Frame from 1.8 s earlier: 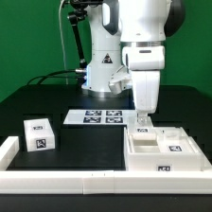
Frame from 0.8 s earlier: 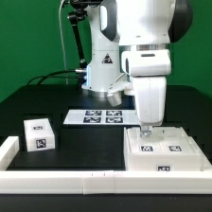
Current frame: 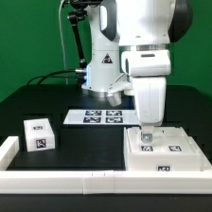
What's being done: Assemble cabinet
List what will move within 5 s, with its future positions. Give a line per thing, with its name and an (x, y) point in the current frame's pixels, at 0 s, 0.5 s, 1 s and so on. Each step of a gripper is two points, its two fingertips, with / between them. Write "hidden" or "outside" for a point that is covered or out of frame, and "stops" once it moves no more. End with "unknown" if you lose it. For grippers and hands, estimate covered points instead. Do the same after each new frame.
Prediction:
white cabinet door: (145, 141) (145, 141) (145, 141) (145, 141) (145, 141) (145, 141) (145, 141) (145, 141) (145, 141) (144, 140) (141, 137)
white cabinet body: (161, 150) (161, 150) (161, 150) (161, 150) (161, 150) (161, 150) (161, 150) (161, 150) (161, 150) (160, 149) (157, 148)
gripper: (146, 141)/(144, 135) (146, 138)/(143, 127) (141, 116)/(147, 111) (140, 117)/(147, 111) (129, 117)/(151, 112) (126, 118)/(160, 113) (128, 120)/(165, 116) (128, 136)/(165, 132) (130, 149)/(167, 144) (142, 148)/(156, 146) (145, 144)/(146, 144)

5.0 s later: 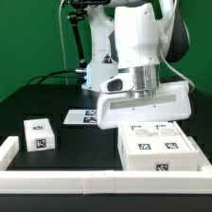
white cabinet door: (141, 137) (141, 129) (143, 128) (144, 130) (146, 130) (147, 130) (149, 140) (149, 145) stops
white cabinet body: (157, 148) (155, 140) (158, 134) (159, 133) (160, 133) (161, 133) (163, 137) stops
gripper: (145, 144)/(146, 144) (144, 121)/(144, 121) (150, 107)/(150, 107) (152, 102)/(152, 102) (154, 94)/(155, 94) (154, 94)/(154, 94) (156, 92)/(156, 92) (153, 94)/(166, 92) (90, 103)/(124, 99) (46, 104)/(83, 99) (46, 109)/(81, 103)

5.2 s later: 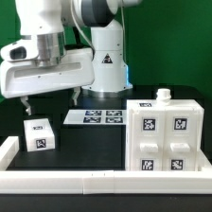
white cabinet top block: (39, 135) (39, 135) (39, 135) (39, 135) (39, 134) (54, 121) (77, 90) (91, 82) (117, 70) (134, 69) (148, 71)
gripper: (33, 114)/(68, 107) (22, 121)/(56, 115) (17, 128)/(52, 122) (14, 137)/(48, 131) (22, 137)/(46, 132) (39, 122)/(63, 117) (66, 90)/(91, 85) (70, 89)/(95, 84) (97, 71)/(124, 65) (107, 72)/(134, 67) (134, 75)/(163, 69)

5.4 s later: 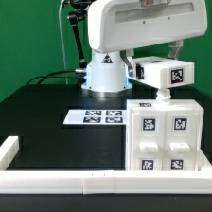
white cabinet top block: (158, 72) (163, 80) (166, 83) (168, 86) (165, 91) (165, 92) (166, 92) (167, 91) (168, 91) (166, 91) (164, 91)
gripper: (139, 76)/(167, 70) (141, 84)/(169, 78) (145, 89)/(172, 83) (146, 91)/(174, 84) (144, 97)/(172, 89) (138, 97)/(176, 87) (135, 90)/(175, 82) (139, 96)/(177, 87) (149, 95)/(177, 88) (148, 95)/(180, 91) (150, 93)/(182, 92)

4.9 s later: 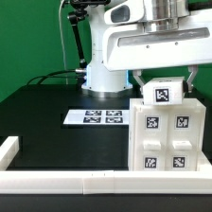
white cabinet top block: (164, 91) (165, 91) (166, 91) (168, 91) (170, 90) (164, 91) stops
gripper: (150, 94)/(182, 92) (153, 93)/(182, 93) (157, 92)/(179, 95) (162, 92)/(174, 97) (169, 90)/(171, 98) (170, 84)/(175, 92) (172, 76)/(179, 83) (163, 77)/(196, 81) (157, 79)/(202, 77) (153, 82)/(197, 73) (156, 84)/(188, 73)

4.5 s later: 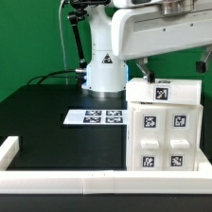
white cabinet top block: (164, 91) (164, 91) (164, 91) (164, 91) (166, 92) (167, 92) (167, 92) (166, 93) (166, 93) (168, 92) (169, 91)
gripper: (153, 82)/(197, 73) (156, 84)/(188, 73) (160, 89)/(177, 76) (157, 97)/(174, 83) (158, 95)/(172, 86) (151, 94)/(177, 86) (149, 93)/(182, 88) (149, 92)/(182, 90) (154, 91)/(179, 91) (159, 89)/(178, 92) (165, 87)/(170, 92)

